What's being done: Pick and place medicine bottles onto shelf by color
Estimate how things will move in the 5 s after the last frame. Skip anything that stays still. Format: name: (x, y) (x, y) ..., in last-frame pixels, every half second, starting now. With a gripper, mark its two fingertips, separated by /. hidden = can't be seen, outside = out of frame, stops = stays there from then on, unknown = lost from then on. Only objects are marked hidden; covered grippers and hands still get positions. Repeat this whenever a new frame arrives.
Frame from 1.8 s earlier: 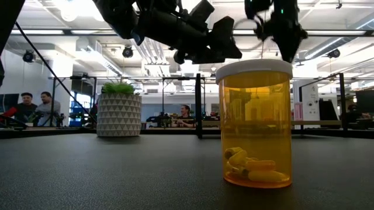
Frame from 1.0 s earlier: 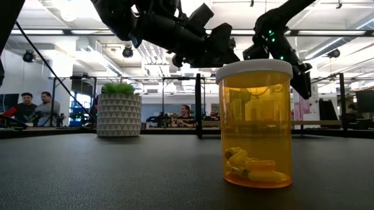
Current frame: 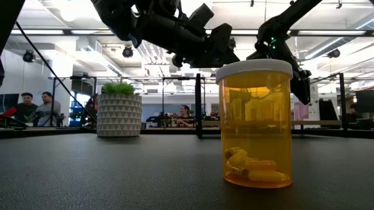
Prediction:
orange pill bottle with white cap: (255, 123) (255, 123) (255, 123) (255, 123) (255, 123) (255, 123) (255, 123) (256, 123) (262, 113) (274, 87) (271, 89)
left gripper: (240, 61)/(233, 62) (241, 61)/(233, 62) (239, 64)/(229, 68) (237, 67)/(225, 76) (224, 73)/(210, 82) (196, 68)/(185, 86) (207, 79)/(192, 103) (266, 91)/(238, 113) (295, 96)/(267, 104) (304, 70)/(277, 79) (288, 84)/(273, 87)
right gripper: (306, 105)/(310, 102) (308, 107)/(312, 104) (296, 93)/(301, 90) (282, 75)/(286, 72) (275, 54)/(276, 48) (289, 45)/(286, 28) (299, 45)/(288, 24) (293, 35)/(280, 14) (288, 21)/(275, 3) (292, 29)/(277, 6) (325, 38)/(302, 47)

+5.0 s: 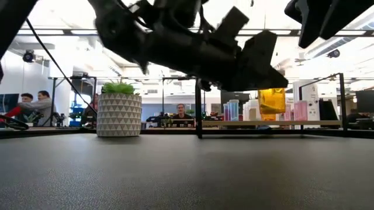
orange pill bottle with white cap: (271, 89) (261, 103) (254, 118) (251, 126) (251, 126) (251, 126) (251, 126) (251, 126) (251, 126) (251, 126) (257, 121)
left gripper: (288, 84)/(273, 87) (272, 98)/(262, 100) (265, 113)/(255, 114) (263, 120)/(252, 120) (245, 112)/(231, 114) (213, 104)/(201, 107) (186, 103)/(177, 107) (173, 111)/(165, 114) (174, 113)/(168, 116) stops
right gripper: (325, 38)/(302, 47) (293, 53)/(282, 52) (272, 66)/(266, 63) (264, 71)/(260, 67) (265, 76)/(262, 73) (263, 84)/(257, 82) (257, 93)/(249, 89) (255, 107)/(251, 102) (250, 119)/(254, 114) (250, 122)/(254, 118) (254, 117)/(259, 114)

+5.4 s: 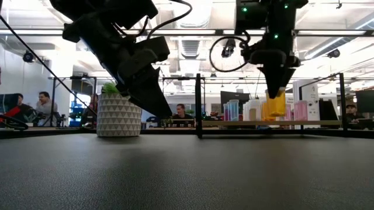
orange pill bottle with white cap: (276, 101) (278, 101) (278, 102) (277, 105) (275, 107) (274, 109) stops
left gripper: (172, 116)/(167, 118) (172, 116)/(167, 118) (172, 116)/(167, 118) (172, 116)/(167, 118) (172, 116)/(167, 118) (172, 116)/(167, 118) (172, 116)/(167, 118) (172, 116)/(167, 118) (172, 103)/(165, 108) (148, 46)/(145, 57) (128, 28)/(130, 43)
right gripper: (272, 99)/(278, 96) (274, 99)/(279, 96) (273, 101)/(278, 98) (272, 103)/(277, 100) (270, 105)/(276, 102) (269, 107)/(275, 104) (269, 107)/(275, 104) (269, 107)/(276, 102) (264, 91)/(273, 88) (261, 66)/(257, 64) (253, 55)/(250, 49)

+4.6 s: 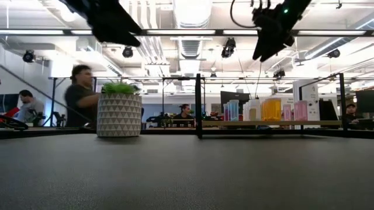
left gripper: (142, 33)/(140, 45) (125, 26)/(128, 42) (115, 36)/(119, 52) (111, 47)/(116, 60) (111, 52)/(116, 63) (110, 55)/(115, 64) (111, 51)/(112, 58) (111, 47)/(109, 53) (111, 47)/(108, 53) (111, 58)/(109, 65) (113, 77)/(112, 84)
right gripper: (261, 61)/(254, 59) (251, 53)/(249, 46) (253, 55)/(255, 49) (263, 65)/(264, 62) (272, 70)/(273, 68) (280, 74)/(281, 72) (283, 75)/(284, 73) (286, 77)/(287, 75) (287, 79)/(287, 77) stops

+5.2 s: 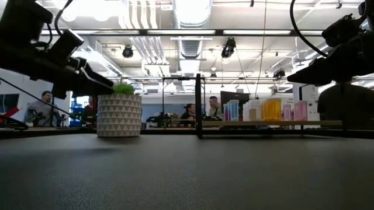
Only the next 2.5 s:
left gripper: (114, 84)/(113, 92) (111, 100)/(108, 112) (109, 115)/(103, 132) stops

